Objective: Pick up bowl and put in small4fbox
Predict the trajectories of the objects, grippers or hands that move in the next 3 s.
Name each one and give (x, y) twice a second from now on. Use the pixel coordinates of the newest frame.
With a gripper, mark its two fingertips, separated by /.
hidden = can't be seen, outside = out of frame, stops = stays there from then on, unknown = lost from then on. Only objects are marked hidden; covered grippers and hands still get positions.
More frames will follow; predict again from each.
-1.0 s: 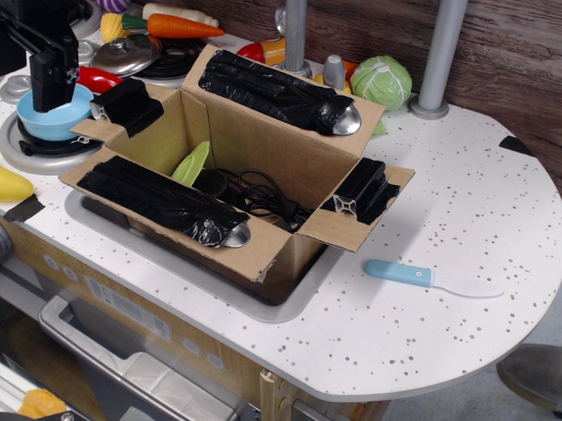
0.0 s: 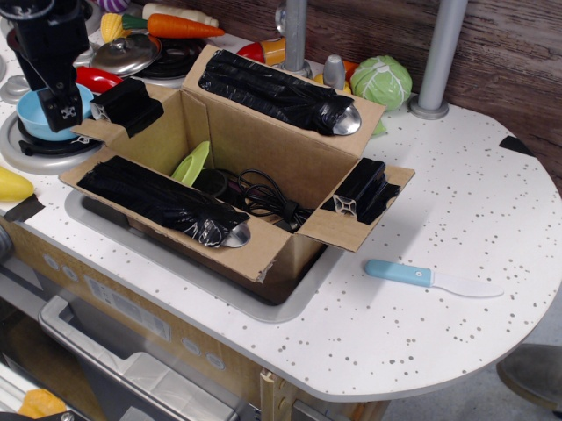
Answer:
light blue bowl: (55, 111) (55, 111) (55, 111) (24, 74) (58, 49) (140, 108) (222, 167)
black robot gripper: (64, 129)/(40, 89) (61, 147)/(44, 109) (58, 155)/(50, 134) (51, 119)/(43, 106) (102, 96)/(93, 87) (175, 146)/(166, 137) (247, 197)/(239, 188)

